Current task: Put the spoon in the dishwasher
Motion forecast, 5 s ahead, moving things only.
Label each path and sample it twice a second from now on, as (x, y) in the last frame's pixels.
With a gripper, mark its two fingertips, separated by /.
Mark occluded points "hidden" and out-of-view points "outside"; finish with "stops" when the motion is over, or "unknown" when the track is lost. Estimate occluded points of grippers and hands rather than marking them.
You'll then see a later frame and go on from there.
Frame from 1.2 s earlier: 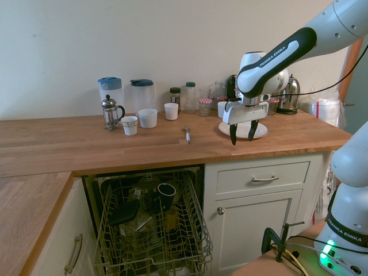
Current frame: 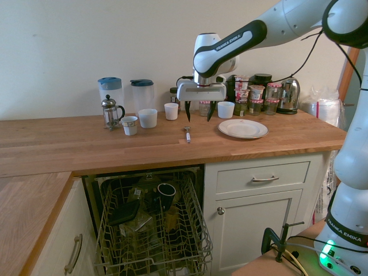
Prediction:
metal spoon with white handle: (187, 135) (187, 135) (187, 135) (187, 135) (187, 135) (187, 135) (187, 135) (189, 135) (192, 126) (190, 130) (184, 149)
robot gripper: (189, 122)/(208, 122) (179, 127)/(197, 127) (180, 132)/(196, 133) (180, 134)/(197, 134) (180, 135)/(197, 135) (181, 135)/(196, 136) (185, 136)/(194, 136) (188, 136)/(192, 136) (190, 127)/(193, 127) (188, 130)/(191, 130) (181, 150)/(185, 149)

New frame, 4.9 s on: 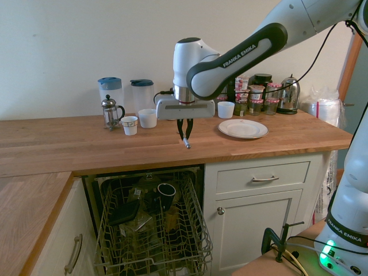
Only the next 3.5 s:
metal spoon with white handle: (185, 140) (181, 168) (182, 184) (179, 212) (175, 229) (175, 239) (174, 248) (171, 258)
robot gripper: (183, 140)/(187, 140) (179, 169)/(183, 168) (179, 185)/(183, 183) (176, 212)/(181, 211) (173, 229)/(177, 228) (173, 238)/(177, 237) (172, 242)/(178, 240) (170, 243)/(179, 240)

